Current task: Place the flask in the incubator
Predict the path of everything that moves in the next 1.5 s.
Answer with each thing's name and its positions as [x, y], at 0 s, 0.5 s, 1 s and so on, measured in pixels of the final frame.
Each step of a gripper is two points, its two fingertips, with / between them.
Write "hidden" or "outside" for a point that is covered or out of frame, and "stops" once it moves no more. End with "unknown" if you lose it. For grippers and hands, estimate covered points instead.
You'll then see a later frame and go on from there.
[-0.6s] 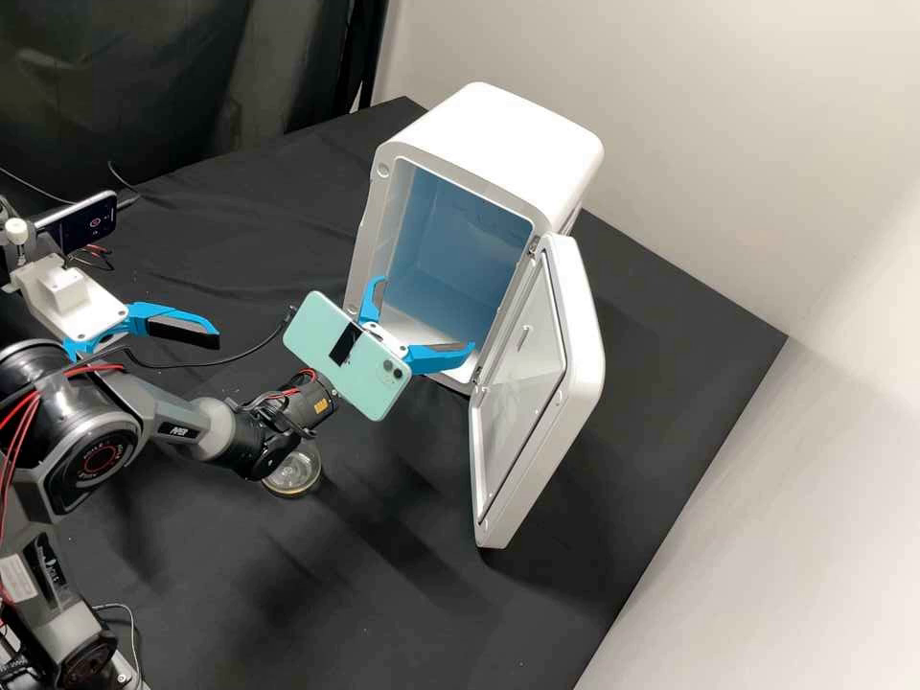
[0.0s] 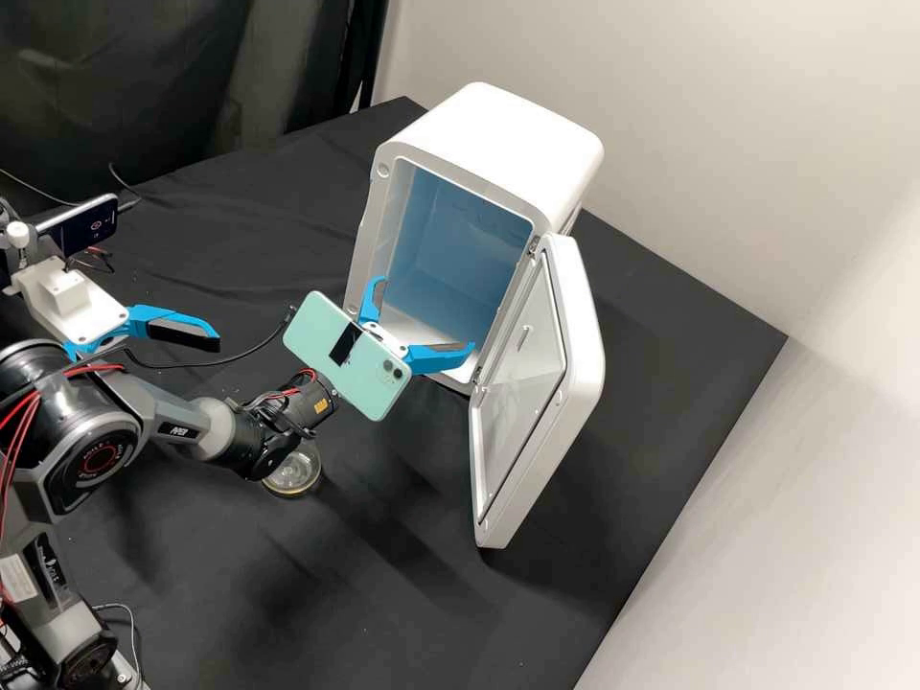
robot's left gripper: [85, 414]/[208, 338] [84, 460]/[201, 384] [137, 440]/[229, 362] [157, 427]/[239, 352]

